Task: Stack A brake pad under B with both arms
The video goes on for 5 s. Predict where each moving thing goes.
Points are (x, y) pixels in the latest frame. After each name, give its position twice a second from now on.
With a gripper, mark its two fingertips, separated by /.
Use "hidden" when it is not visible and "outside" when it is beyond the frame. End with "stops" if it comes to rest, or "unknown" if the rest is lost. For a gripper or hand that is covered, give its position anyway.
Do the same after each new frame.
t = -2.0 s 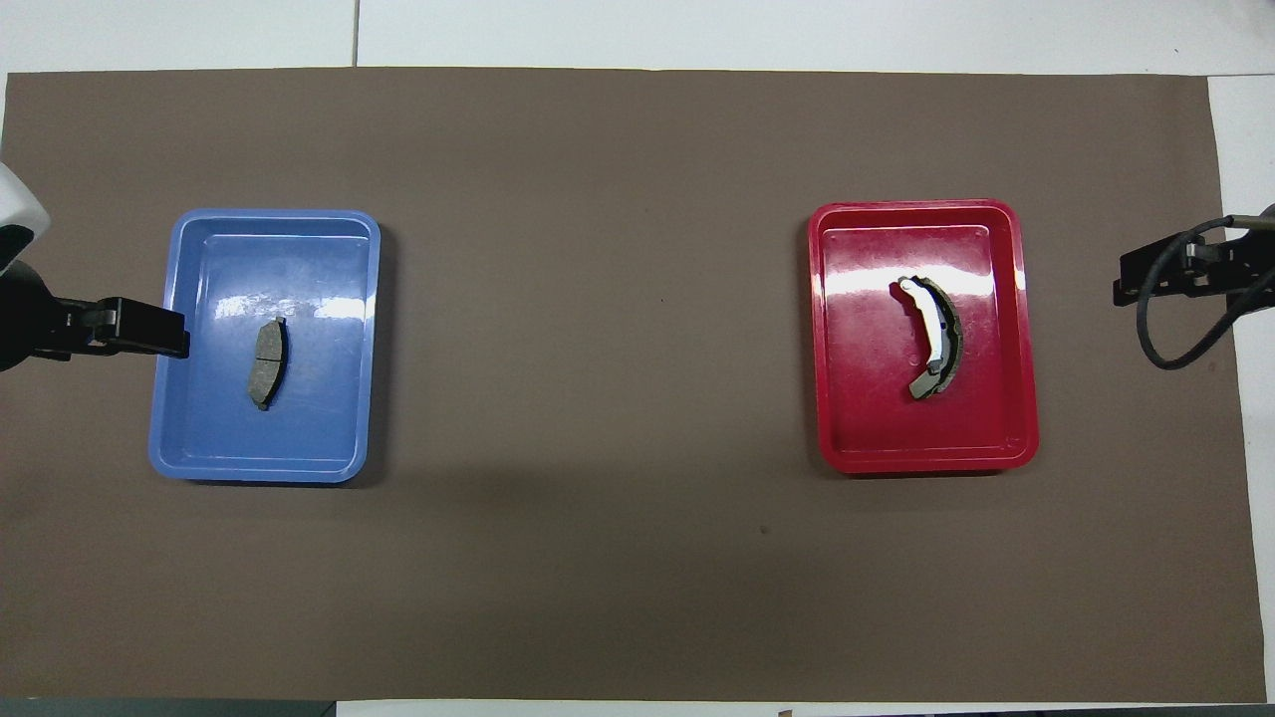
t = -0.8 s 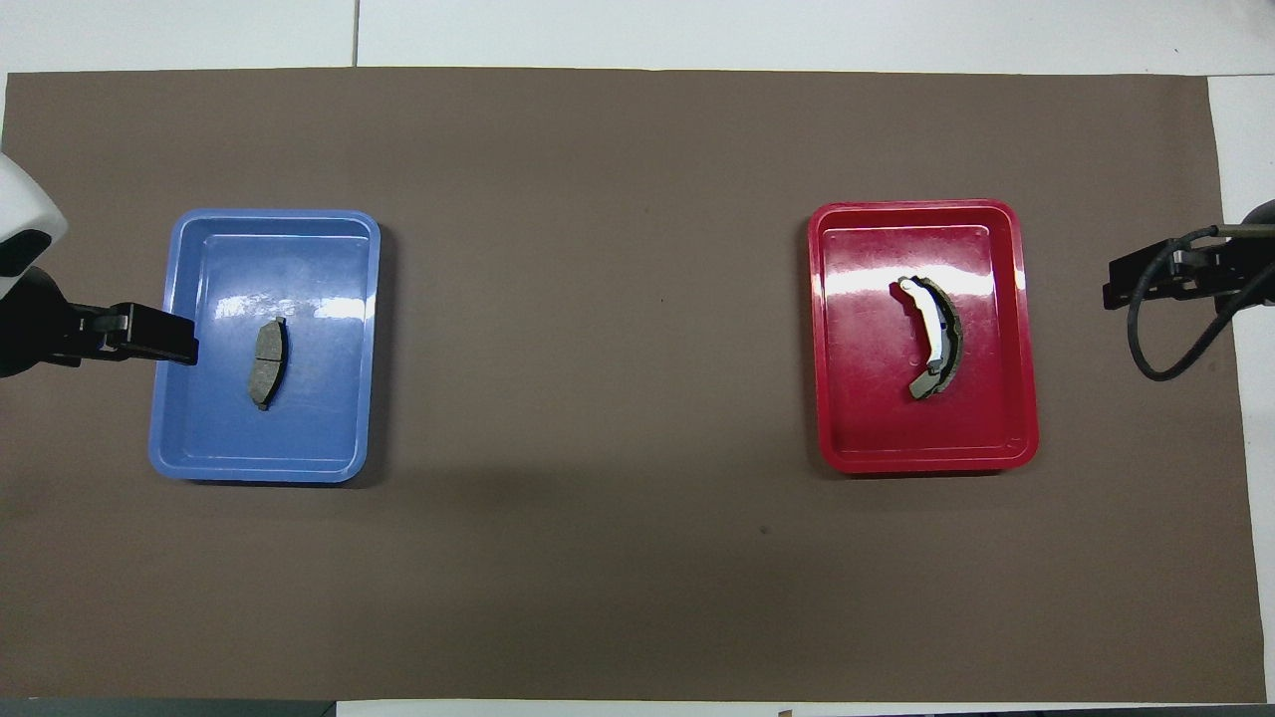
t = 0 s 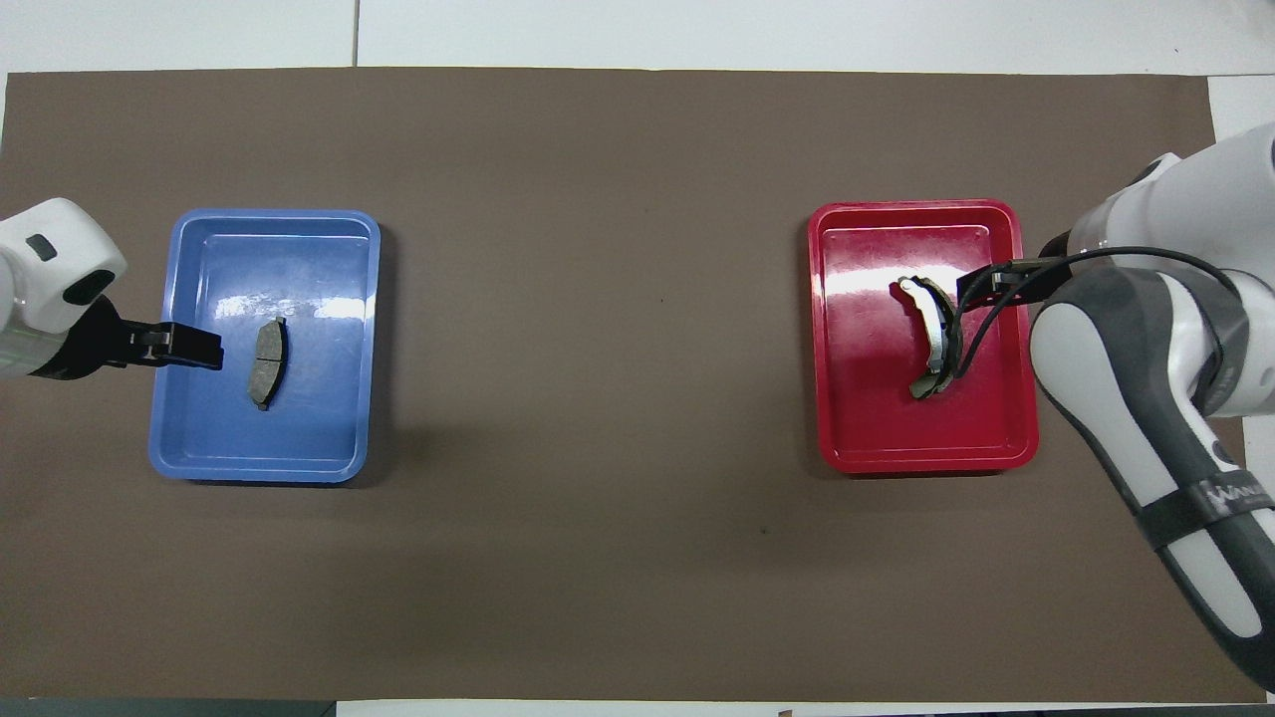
small grey brake pad: (267, 363) (267, 363) (267, 363) (267, 363) (264, 361) (254, 348) (281, 297) (454, 315) hidden hidden hidden
long curved brake shoe: (932, 337) (932, 337) (932, 337) (932, 337) (932, 337) (932, 337) (933, 336) (936, 330) (946, 310) (954, 299) (956, 297)
robot's left gripper: (208, 356)/(117, 355) (278, 359)/(203, 356) (292, 357)/(223, 354) (292, 362)/(227, 359) (277, 357)/(247, 356) (266, 345)/(235, 344) (287, 281)/(250, 282) (494, 309)/(457, 313) (605, 331)/(570, 335) (657, 351)/(625, 355) (659, 361)/(630, 364)
robot's right gripper: (1043, 302)/(963, 303) (988, 321)/(920, 323) (972, 328)/(913, 330) (965, 333)/(915, 336) (963, 333)/(916, 337) (959, 336)/(917, 341) (952, 340)/(921, 343) (957, 334)/(926, 337) (968, 312)/(936, 317) (976, 305)/(943, 309) (980, 300)/(947, 304)

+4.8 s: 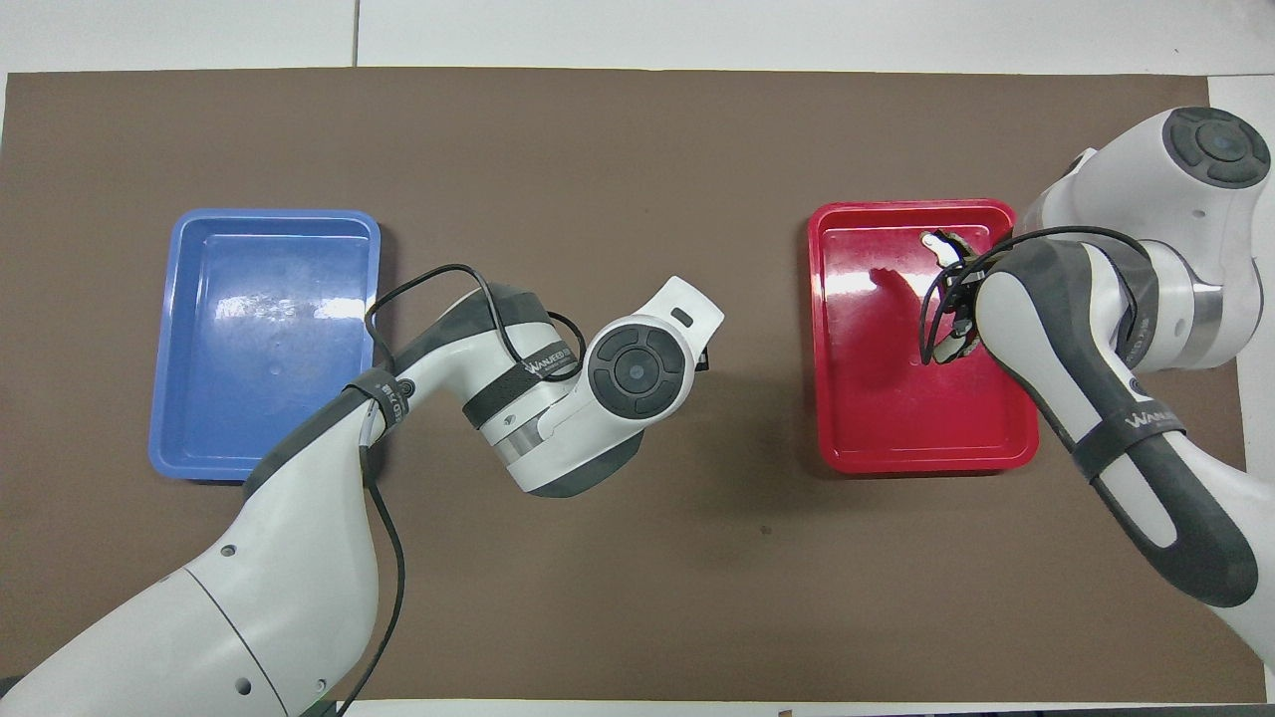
long curved brake shoe: (956, 297) (956, 297) (948, 292) (912, 287) (799, 294) (685, 332) (653, 356) (651, 365) stops
robot's left gripper: (659, 356)/(629, 359) (660, 358)/(631, 361) (672, 333)/(614, 341) (613, 295)/(537, 305) (370, 288)/(267, 290) (149, 308)/(33, 319) (178, 313)/(64, 320) stops
robot's right gripper: (980, 301)/(947, 304) (980, 300)/(947, 304) (981, 299)/(948, 303) (942, 289)/(909, 294) (823, 293)/(788, 297) (698, 342)/(664, 344) (681, 361)/(649, 363) (676, 371)/(645, 374) stops

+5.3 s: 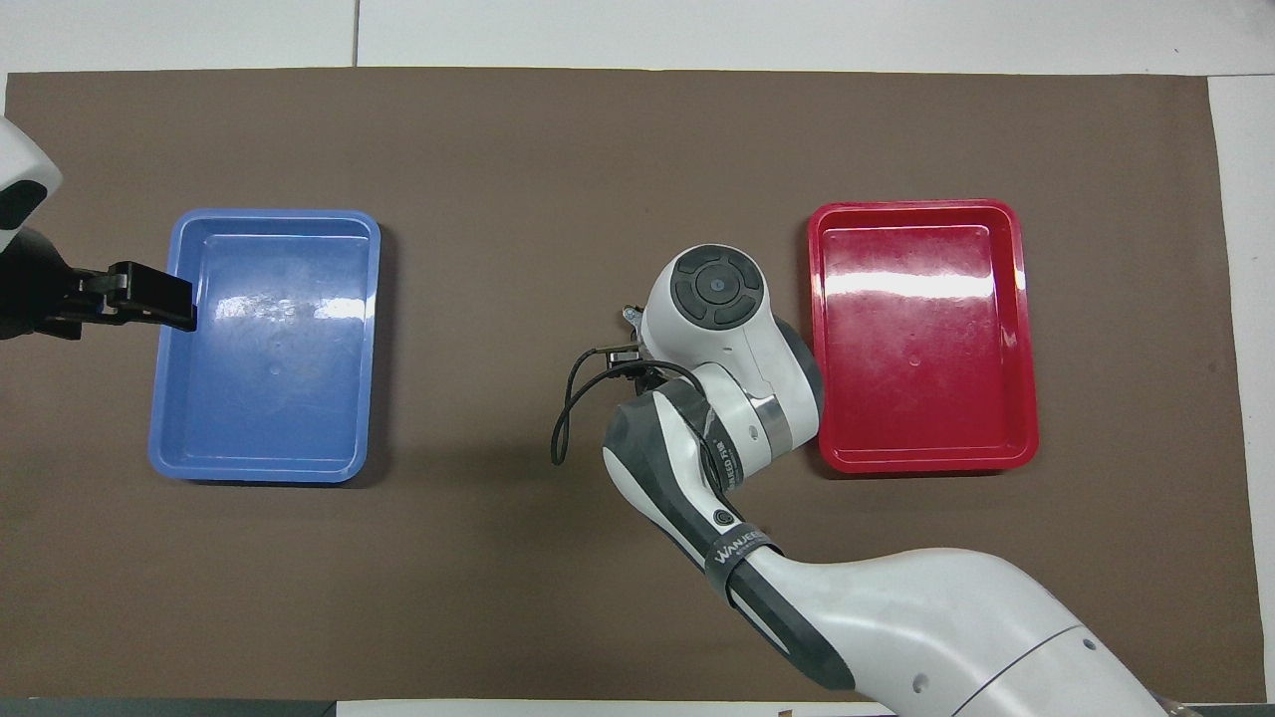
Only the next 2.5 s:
robot's right gripper: (686, 367)/(634, 371) (762, 324)/(686, 322) (968, 318)/(880, 302) (1174, 350)/(1073, 342) (1214, 352)/(1110, 345) (1246, 352)/(1140, 346)

